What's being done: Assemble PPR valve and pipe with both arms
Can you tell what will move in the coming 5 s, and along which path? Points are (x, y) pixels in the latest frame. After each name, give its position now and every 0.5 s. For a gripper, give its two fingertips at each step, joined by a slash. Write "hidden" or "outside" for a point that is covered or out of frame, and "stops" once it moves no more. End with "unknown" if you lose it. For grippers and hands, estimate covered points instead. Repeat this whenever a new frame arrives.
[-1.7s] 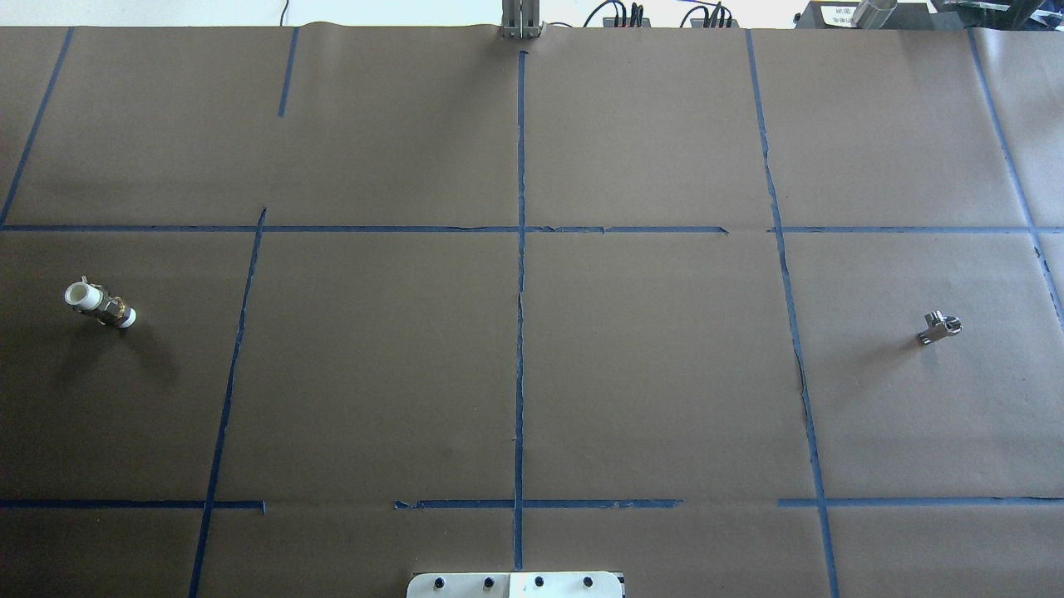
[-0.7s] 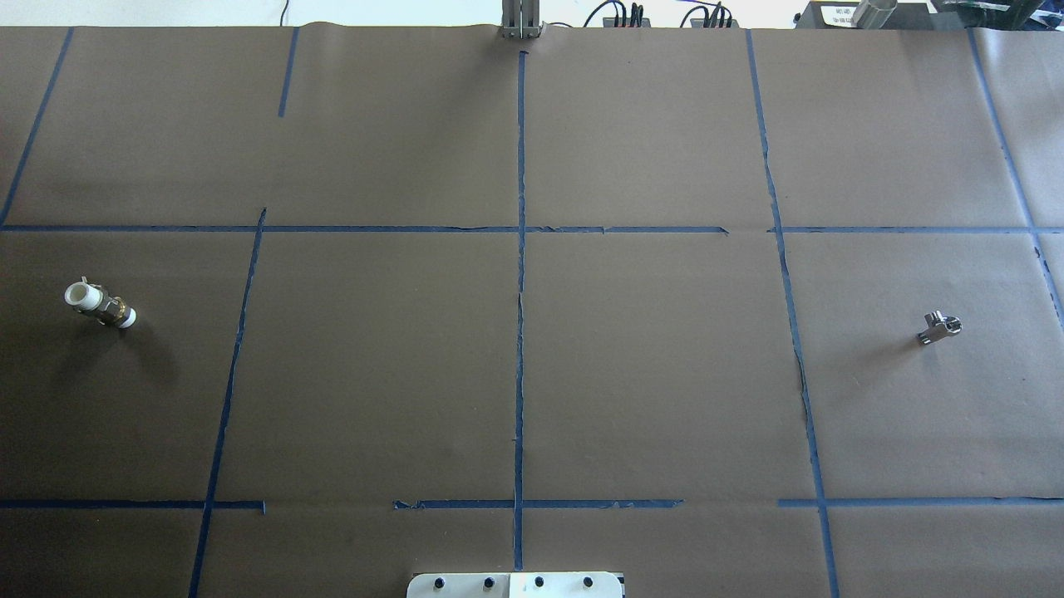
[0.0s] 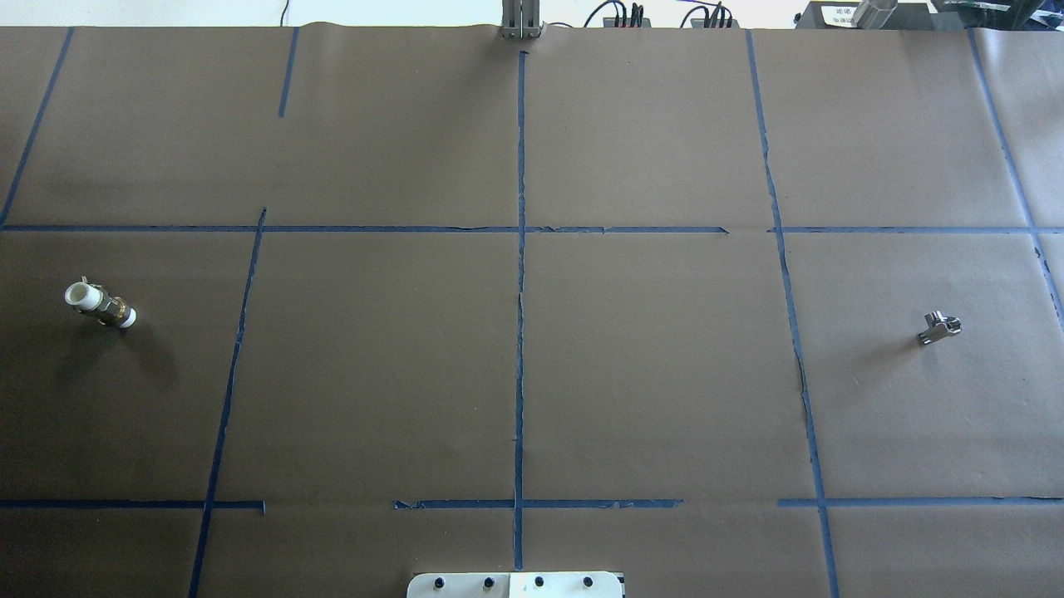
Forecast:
white and brass PPR valve: (101, 306) (101, 306) (101, 306) (101, 306) (101, 306) (110, 298) (172, 284) (297, 274) (436, 285) (475, 299) (509, 312)
robot's left gripper: outside outside/(53, 268) (41, 282)/(103, 287) (52, 291)/(111, 295) (72, 295)/(102, 297) (80, 291)/(103, 292) (132, 261)/(158, 259) (277, 264)/(303, 260) (420, 278)/(445, 272) (493, 300)/(517, 292) (502, 306)/(525, 299)

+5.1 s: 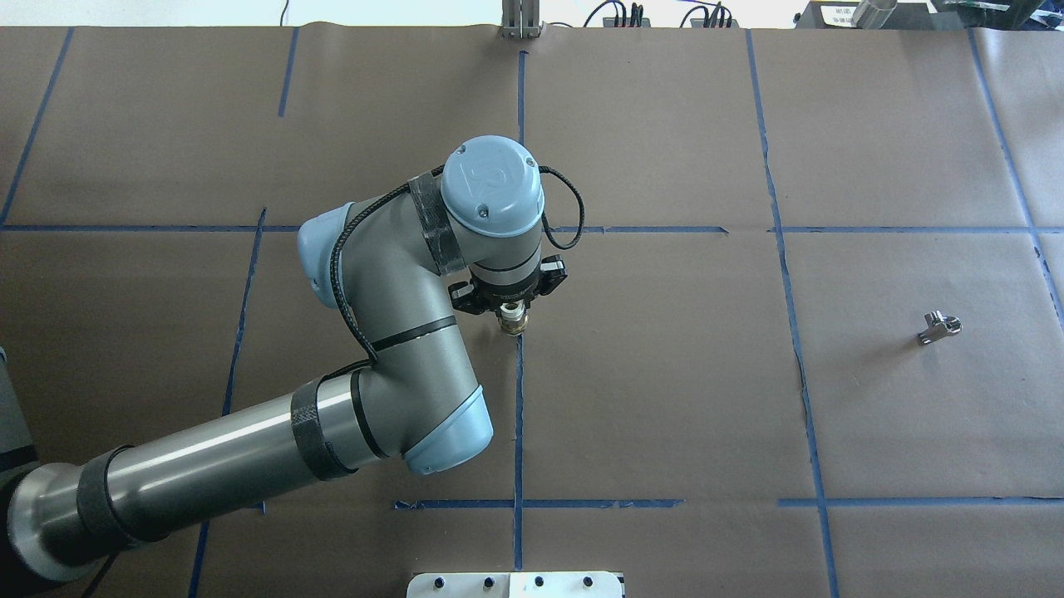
robot's left gripper: (502, 307)/(525, 300) (497, 315)/(530, 306) (477, 314)/(543, 298) (351, 289)/(421, 287) (137, 213)/(203, 234) outside outside outside stops
robot's right gripper: outside outside outside outside outside outside (1062, 252)/outside (991, 282)/(1046, 273) (935, 302)/(992, 293) (925, 324)/(982, 312) (921, 335)/(977, 322)

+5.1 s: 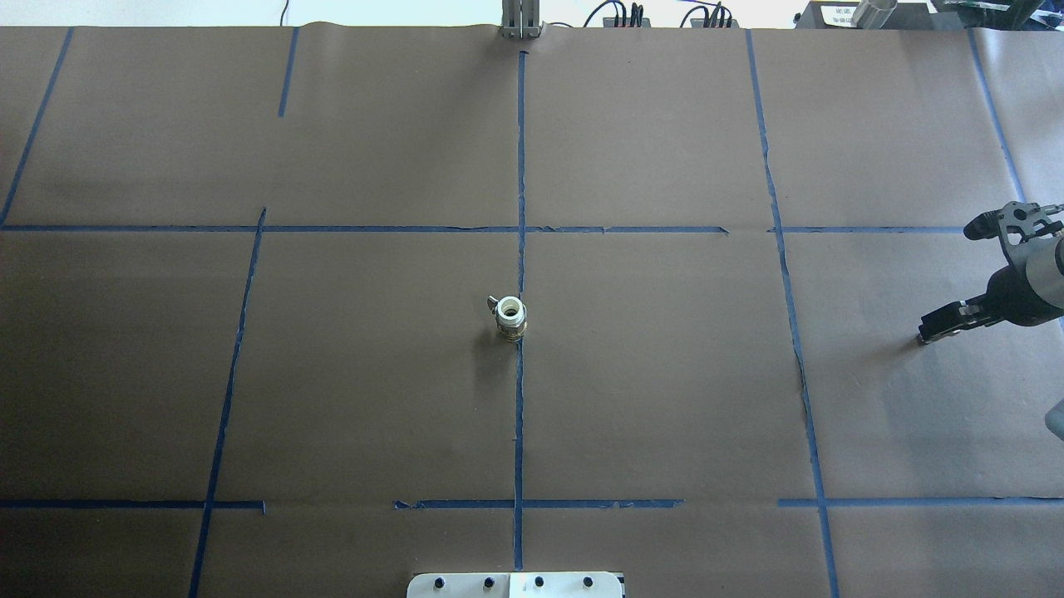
small metal tee fitting: (939, 327) (938, 327) (919, 314) (899, 299) (827, 292) (704, 291) (585, 291) (543, 297) (514, 301) stops
robot's right gripper: (920, 335)/(976, 323) (918, 334)/(967, 323) (921, 330)/(946, 324) (909, 317)/(925, 313) (832, 263)/(850, 261) (700, 246)/(720, 251) (574, 285)/(593, 295) (515, 292)/(533, 304) (507, 289)/(525, 300) stops

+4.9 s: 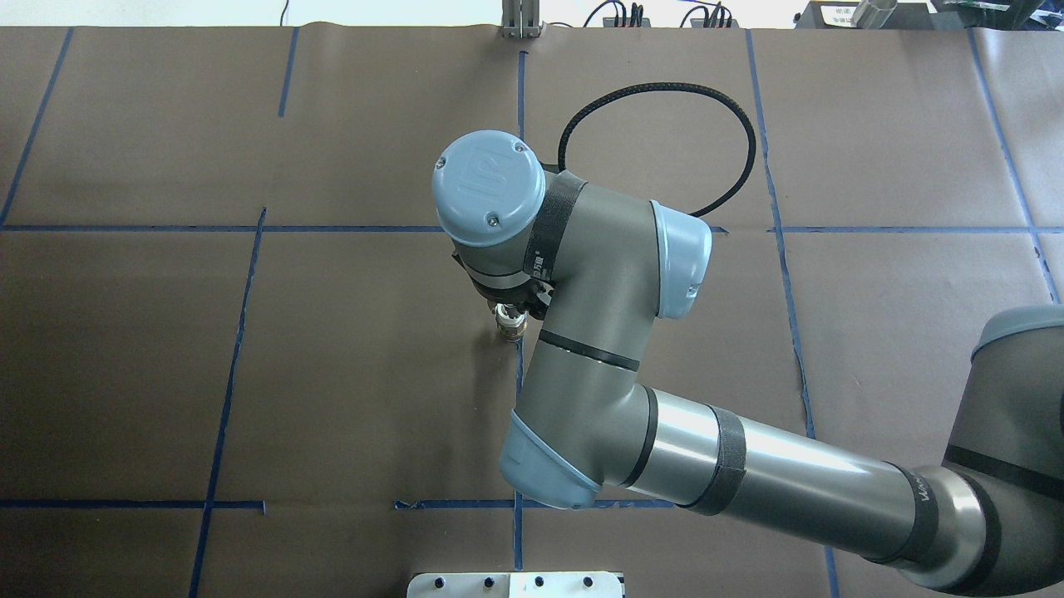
robot's right gripper: (504, 295)/(522, 306) (497, 294)/(514, 305) (496, 293)/(513, 304) (496, 292)/(514, 302) (500, 289)/(518, 300) (503, 290)/(520, 301) (503, 292)/(520, 303) (504, 296)/(521, 307) (504, 300)/(521, 310) (506, 300)/(524, 311) (487, 289)/(541, 318)

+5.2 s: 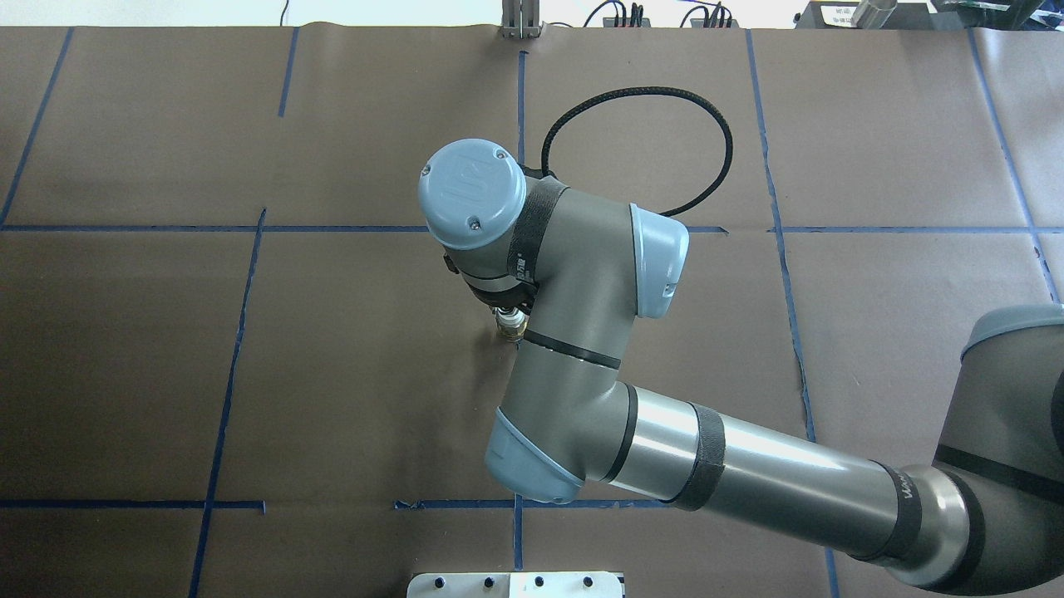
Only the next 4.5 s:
robot's right gripper: (486, 278)/(547, 308) (574, 222)/(641, 234) (780, 150)/(848, 144) (1010, 154)/outside outside outside outside outside outside outside

